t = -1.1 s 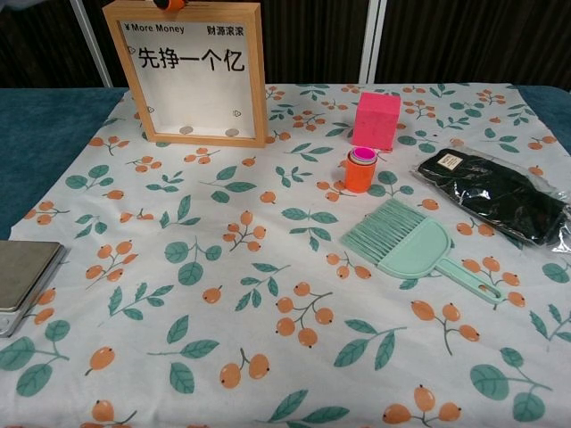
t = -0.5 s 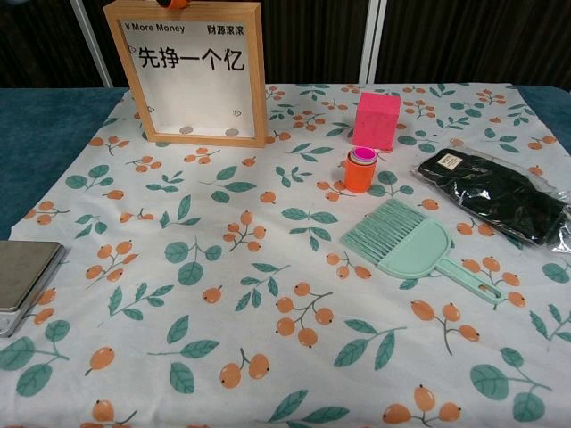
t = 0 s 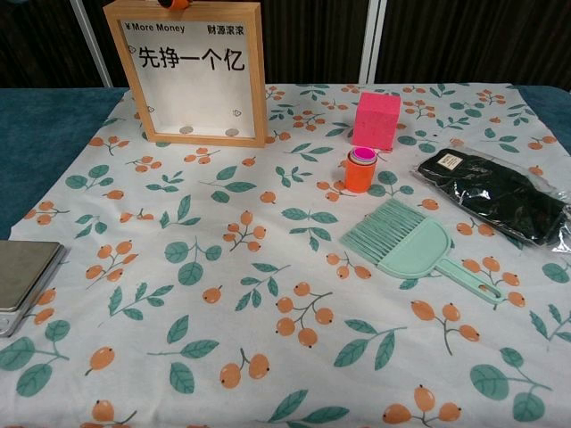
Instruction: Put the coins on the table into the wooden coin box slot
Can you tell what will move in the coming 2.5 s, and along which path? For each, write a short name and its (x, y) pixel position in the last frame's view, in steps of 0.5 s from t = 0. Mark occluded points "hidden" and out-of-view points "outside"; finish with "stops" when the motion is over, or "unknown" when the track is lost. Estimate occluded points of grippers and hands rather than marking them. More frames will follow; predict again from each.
silver coin: hidden hidden (203, 69) (216, 130) stops

